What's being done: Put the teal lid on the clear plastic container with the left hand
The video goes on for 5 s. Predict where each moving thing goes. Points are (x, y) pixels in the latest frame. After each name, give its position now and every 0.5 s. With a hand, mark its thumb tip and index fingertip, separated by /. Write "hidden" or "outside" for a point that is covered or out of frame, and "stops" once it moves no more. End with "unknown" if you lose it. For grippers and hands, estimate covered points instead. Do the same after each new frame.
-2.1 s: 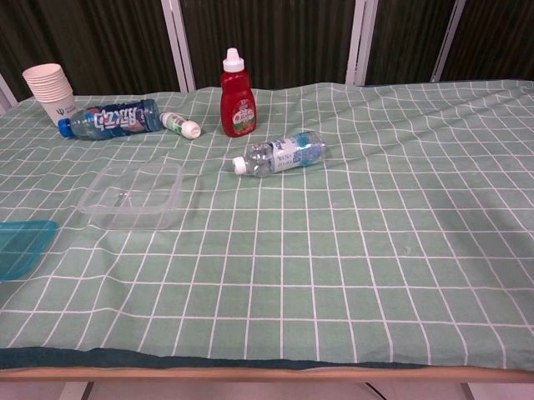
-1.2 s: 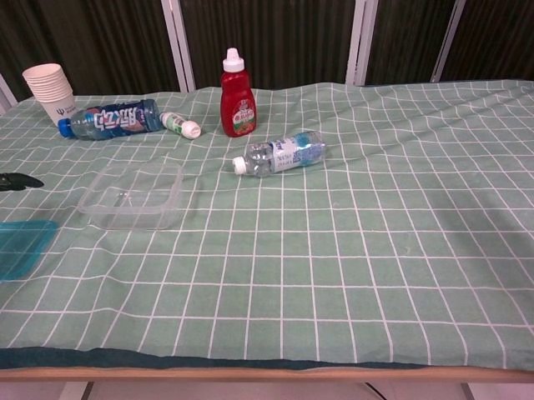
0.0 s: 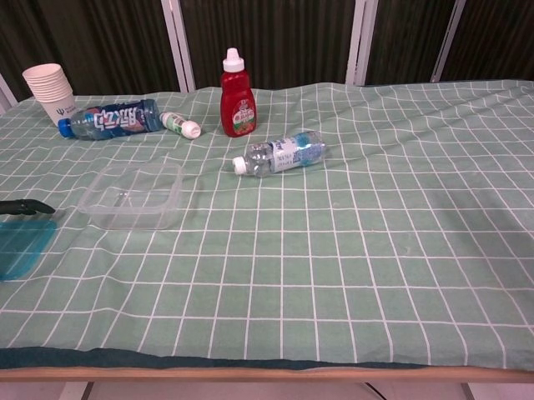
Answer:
teal plastic lid: (0, 250) (0, 249) (0, 244) (0, 215) (28, 175) (74, 164) (112, 167) (122, 174) (127, 178) (128, 182) (125, 187)
left robot hand: (0, 278)/(56, 212) (0, 280)/(55, 214) (0, 275)/(51, 207) (0, 246)/(41, 174) (31, 207)/(81, 136) (82, 193)/(132, 131) (126, 192)/(166, 138) (139, 199)/(175, 144) (144, 204)/(179, 149) (144, 208)/(181, 153) (140, 212)/(177, 158)

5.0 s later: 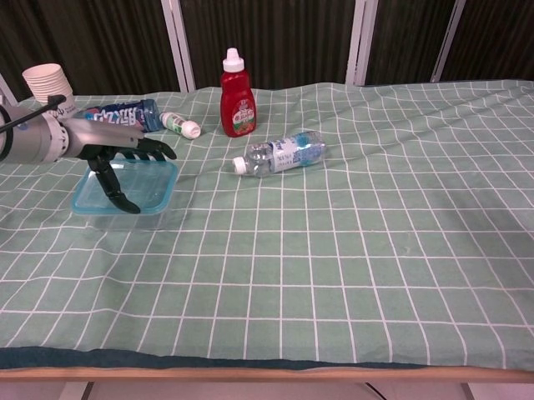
left robot hand: (140, 212)/(177, 158) (142, 213)/(177, 161) (140, 214)/(175, 161) (137, 214)/(173, 161) (139, 209)/(174, 155) (135, 199)/(174, 139) (115, 206)/(161, 137) (84, 239)/(135, 166) (72, 239)/(124, 166) (66, 241)/(117, 169) (68, 243)/(119, 171)

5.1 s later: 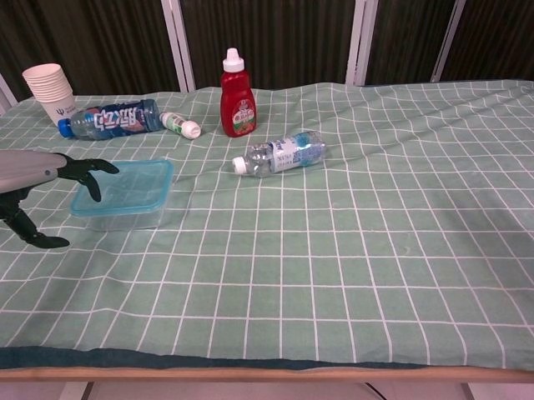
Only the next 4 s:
left robot hand: (69, 243)/(119, 172) (75, 193)/(118, 118) (88, 195)/(125, 132) (90, 197)/(125, 139) (88, 201)/(125, 146) (90, 201)/(126, 151) (92, 199)/(127, 153) (91, 201)/(126, 155) (73, 177)/(107, 108)

